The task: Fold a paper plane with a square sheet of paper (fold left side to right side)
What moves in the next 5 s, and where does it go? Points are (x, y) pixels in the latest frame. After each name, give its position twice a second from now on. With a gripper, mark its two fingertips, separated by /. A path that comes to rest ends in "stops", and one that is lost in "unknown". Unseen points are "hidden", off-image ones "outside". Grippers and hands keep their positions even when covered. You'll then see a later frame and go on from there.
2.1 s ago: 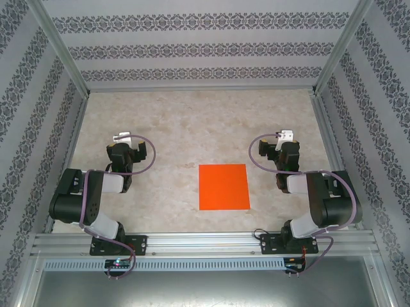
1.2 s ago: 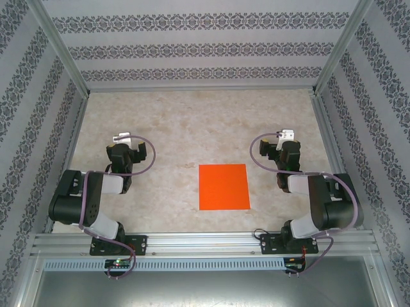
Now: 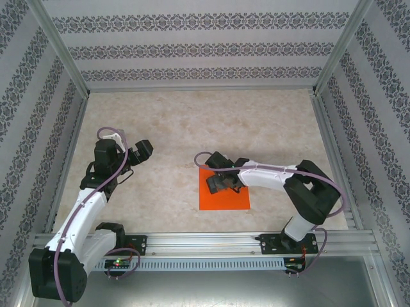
orange paper sheet: (224, 187) (212, 181) (199, 171) (196, 169) (197, 169) (196, 168) (195, 166) (195, 164) (211, 139) stops
robot's left gripper: (132, 152)/(150, 144) (130, 153)/(149, 145) (140, 158)/(154, 151) (172, 172)/(179, 169) (179, 185)/(186, 182) (180, 183)/(186, 181) (181, 180)/(186, 178) (175, 166)/(183, 162) (167, 145)/(178, 146) (175, 134)/(181, 145) (183, 143)/(183, 143)
robot's right gripper: (215, 185)/(235, 178) (201, 178)/(221, 172) (187, 168)/(206, 161) (202, 154)/(222, 150) (201, 158)/(221, 154) (198, 162)/(216, 157) (197, 166)/(209, 164) (199, 164)/(204, 163) (211, 141)/(215, 140) (210, 143)/(211, 140) (210, 144)/(216, 137)

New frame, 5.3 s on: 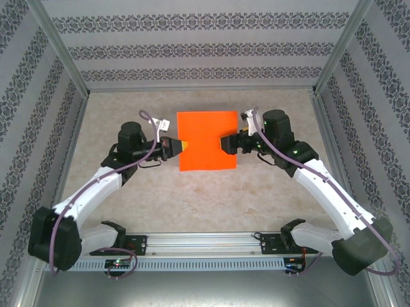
orange paper sheet: (208, 141) (202, 157) (201, 157) (202, 157) (204, 157) (206, 157) stops
robot's left gripper: (187, 144)/(188, 144) (188, 156)/(188, 156) (186, 156)/(186, 156) (191, 152)/(198, 151) (201, 155)/(206, 154) (202, 154)/(205, 154) (201, 154)/(205, 153) (193, 152)/(201, 151) (196, 155)/(203, 153) (198, 157)/(204, 156) (199, 157)/(205, 157)
robot's right gripper: (221, 140)/(240, 133) (231, 151)/(236, 151) (217, 162)/(217, 162) (216, 163)/(216, 163) (215, 161)/(218, 161) (210, 150)/(215, 152) (210, 155)/(210, 155) (216, 156)/(216, 156) (217, 158)/(217, 158) (218, 157)/(222, 157) (228, 156)/(234, 157)

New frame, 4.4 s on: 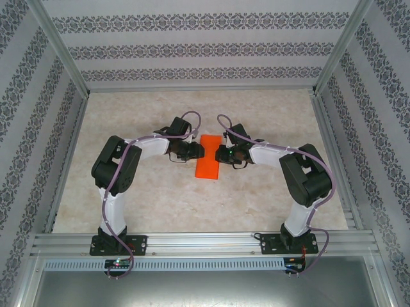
robot's left gripper: (198, 157)/(204, 156) (199, 157)/(206, 157) (199, 157)/(205, 157) (199, 157)/(204, 157) (199, 157)/(205, 157) (199, 157)/(205, 157) (199, 157)/(205, 157) (199, 157)/(205, 157) (199, 157)/(205, 157) (197, 157)/(206, 157) (198, 145)/(205, 145)
robot's right gripper: (218, 158)/(220, 158) (227, 156)/(233, 157) (229, 155)/(236, 156) (230, 154)/(237, 155) (229, 153)/(236, 155) (229, 153)/(235, 154) (227, 154)/(228, 154) (219, 155)/(219, 155) (219, 159)/(219, 159) stops

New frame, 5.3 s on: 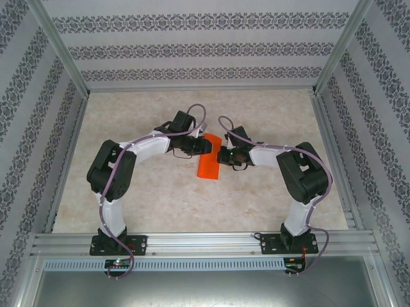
robot's left gripper: (208, 152)/(212, 151) (205, 157)/(208, 157) (200, 158)/(203, 157) (199, 159)/(201, 158) (191, 155)/(193, 154) (205, 156)/(207, 155) (203, 155)/(206, 155) (199, 154)/(202, 153) (201, 148)/(203, 148) (204, 153)/(207, 153) (204, 153)/(207, 153)

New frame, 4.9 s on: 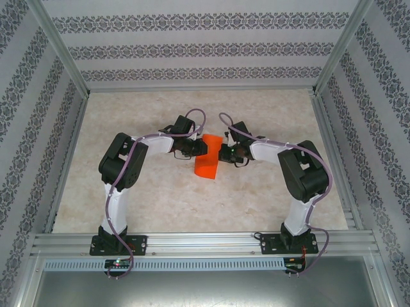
robot's left gripper: (204, 153)/(207, 153) (204, 153)/(207, 153) (204, 154)/(207, 154) (204, 155)/(207, 154) (202, 161)/(204, 161) (200, 174)/(202, 175) (199, 171)/(201, 172) (206, 168)/(208, 168) (205, 174)/(206, 175) (201, 187)/(202, 187) (210, 164)/(212, 164)
robot's right gripper: (220, 158)/(220, 158) (215, 141)/(215, 141) (215, 146)/(215, 146) stops

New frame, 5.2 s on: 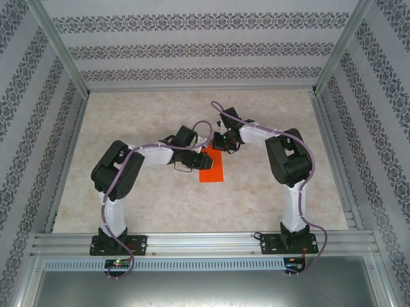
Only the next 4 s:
robot's left gripper: (211, 166)/(212, 167) (211, 168)/(213, 168) (211, 168)/(213, 169) (212, 168)/(214, 169) (211, 155)/(213, 155) (208, 155)/(210, 155) (199, 143)/(201, 142) (195, 140)/(197, 139) (206, 142)/(208, 141)
robot's right gripper: (215, 148)/(215, 148) (216, 145)/(218, 145) (225, 160)/(225, 160) (221, 172)/(221, 172) stops

